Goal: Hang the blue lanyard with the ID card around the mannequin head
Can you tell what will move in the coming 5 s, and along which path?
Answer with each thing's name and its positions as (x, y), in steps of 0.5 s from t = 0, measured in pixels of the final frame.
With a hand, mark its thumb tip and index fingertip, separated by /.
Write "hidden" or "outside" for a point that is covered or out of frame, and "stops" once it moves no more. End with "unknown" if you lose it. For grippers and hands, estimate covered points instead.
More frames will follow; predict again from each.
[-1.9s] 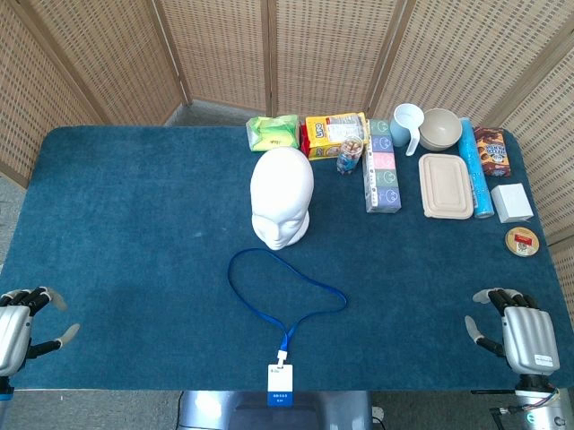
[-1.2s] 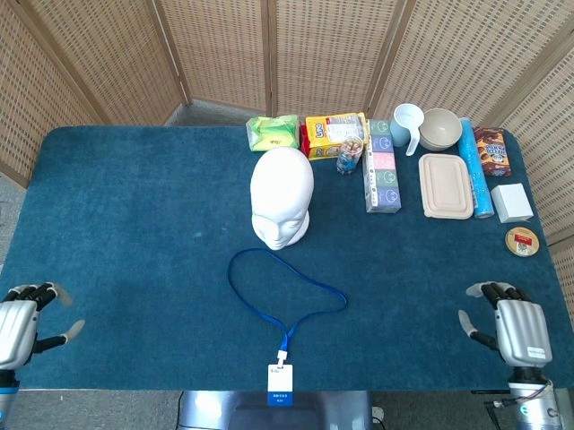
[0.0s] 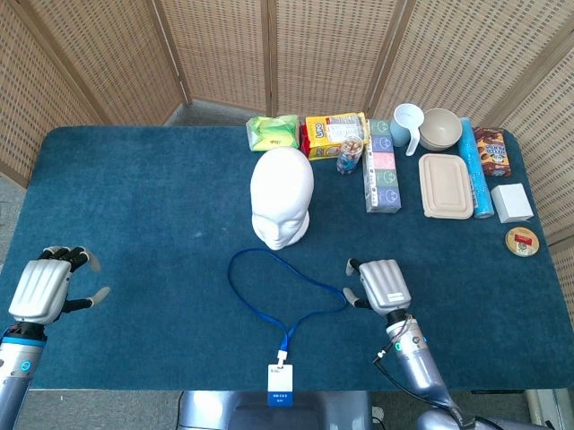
left robot hand: (109, 288)/(98, 270) (107, 291)/(97, 272) (107, 293)/(97, 274) (106, 294)/(95, 276) (105, 294)/(94, 276) (104, 293)/(94, 275) (119, 282)/(111, 264) (164, 274)/(160, 256) (200, 270)/(196, 256) (220, 269)/(215, 256) (233, 270)/(228, 257)
right robot hand: (344, 289)/(348, 273) (332, 295)/(336, 279) (334, 295)/(337, 280) (338, 292)/(342, 281) (340, 289)/(342, 283) (338, 288)/(340, 284) (333, 291)/(335, 286) (330, 292)/(332, 287) (331, 292)/(333, 288) (334, 292)/(337, 288) (338, 292)/(341, 288)

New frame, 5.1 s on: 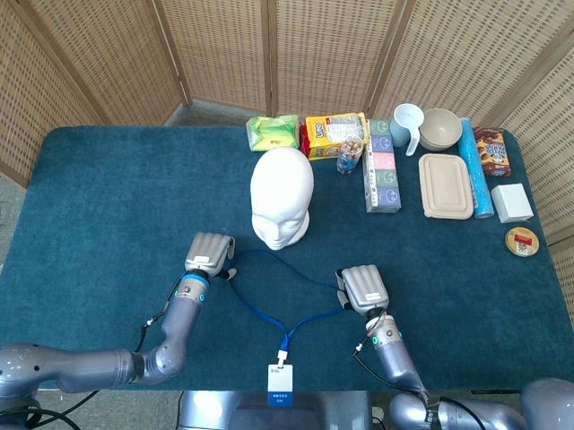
blue lanyard with ID card: (283, 325) (283, 326) (283, 326) (283, 327) (284, 328) (284, 329) (281, 327) (271, 315) (261, 279) (256, 259) (256, 237)
left robot hand: (235, 271)/(231, 257) (233, 270)/(228, 257) (236, 267)/(231, 255) (235, 262)/(231, 256) (234, 262)/(231, 257) (233, 262)/(230, 257) (228, 257)/(224, 253) (214, 248)/(211, 243) (197, 230)/(193, 225) (199, 209)/(196, 204) (208, 190)/(204, 185)
right robot hand: (339, 292)/(342, 288) (339, 294)/(342, 290) (340, 294)/(342, 290) (343, 294)/(344, 290) (344, 294)/(346, 290) (343, 293)/(345, 289) (337, 293)/(339, 289) (324, 291)/(325, 286) (320, 276)/(321, 270) (311, 251)/(312, 245) (300, 218)/(302, 211)

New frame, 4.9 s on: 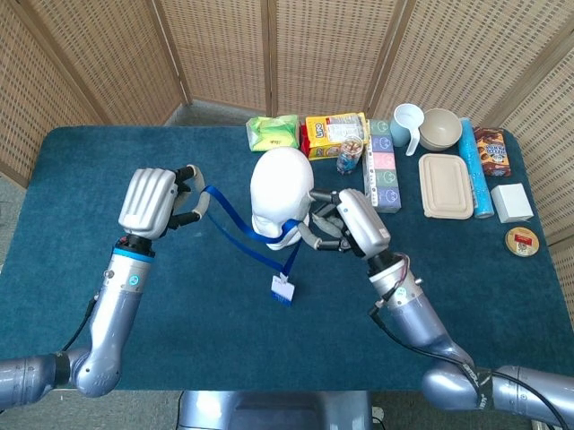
blue lanyard with ID card: (254, 243) (263, 215) (266, 205) (270, 196) (277, 190) (283, 189) (286, 188) (285, 190) (288, 190) (297, 211) (300, 222)
left robot hand: (206, 193)/(203, 188) (213, 176)/(208, 170) (204, 161)/(200, 156) (197, 150)/(194, 146) (203, 151)/(199, 148) (210, 155)/(206, 152) (214, 159)/(209, 155) (221, 157)/(216, 154) (225, 162)/(220, 149) (229, 177)/(216, 135) (207, 193)/(190, 136)
right robot hand: (300, 225)/(302, 218) (301, 191)/(302, 185) (315, 168)/(317, 163) (330, 150)/(332, 145) (346, 142)/(348, 137) (355, 142)/(357, 137) (355, 141)/(358, 137) (347, 142)/(350, 138) (350, 140)/(351, 133) (354, 145)/(351, 125) (361, 156)/(359, 124)

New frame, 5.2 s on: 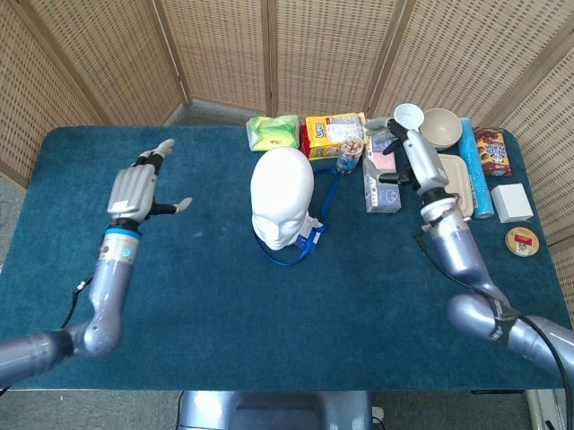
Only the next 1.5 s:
left robot hand: (191, 199)/(173, 141) (128, 250)/(112, 194) (85, 296)/(67, 245) (61, 314)/(40, 274)
right robot hand: (365, 160)/(365, 125) (410, 221)/(408, 190) (448, 271)/(447, 245) (477, 296)/(478, 277)

